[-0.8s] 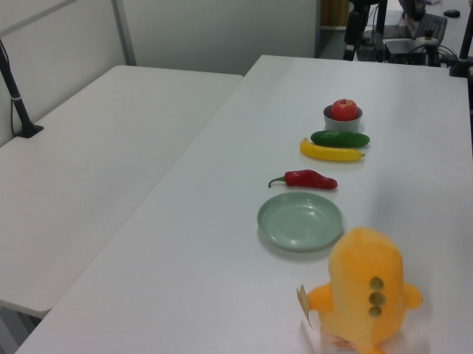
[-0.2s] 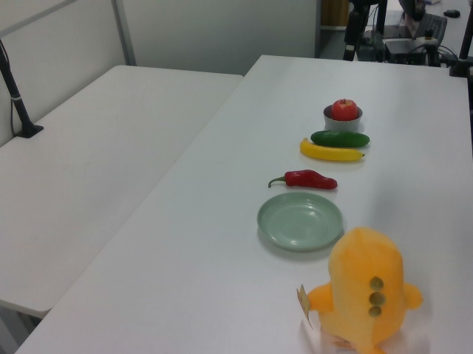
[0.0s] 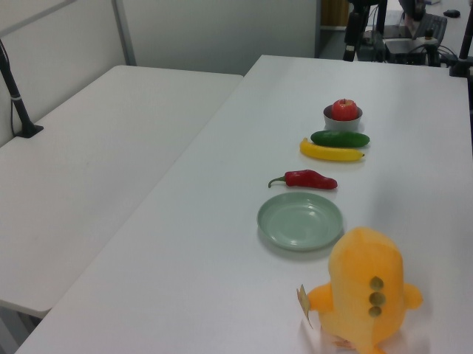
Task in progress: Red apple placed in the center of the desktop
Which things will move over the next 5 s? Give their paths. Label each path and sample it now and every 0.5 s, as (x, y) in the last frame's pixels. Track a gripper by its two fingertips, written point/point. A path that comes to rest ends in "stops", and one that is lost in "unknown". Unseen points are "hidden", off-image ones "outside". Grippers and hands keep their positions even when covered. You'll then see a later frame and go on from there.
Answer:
gripper: (354, 49)/(347, 61) (354, 49)/(348, 61) (354, 50)/(351, 62) (340, 47)/(336, 60) (335, 55)/(332, 69) (335, 79)/(335, 93) (340, 86)/(341, 103) (345, 97)/(346, 114) (346, 102)/(348, 115) stops

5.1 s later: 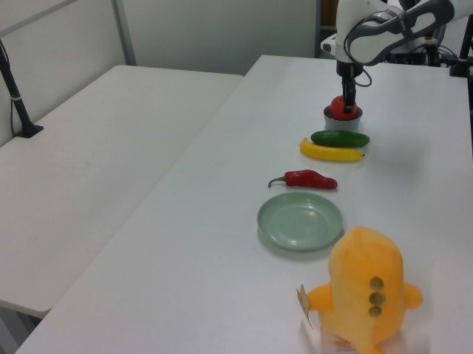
red apple: (344, 109) (344, 95) (344, 77) (351, 71) (348, 95) (336, 132) (324, 156) (319, 160) stops
gripper: (346, 100)/(348, 112) (347, 86)/(348, 99) (347, 66)/(349, 79) (354, 61)/(356, 72) (351, 84)/(353, 95) (341, 122)/(343, 135) (325, 146)/(326, 160) (324, 149)/(324, 163) (324, 118)/(323, 136) (356, 45)/(352, 59) (374, 36)/(365, 48)

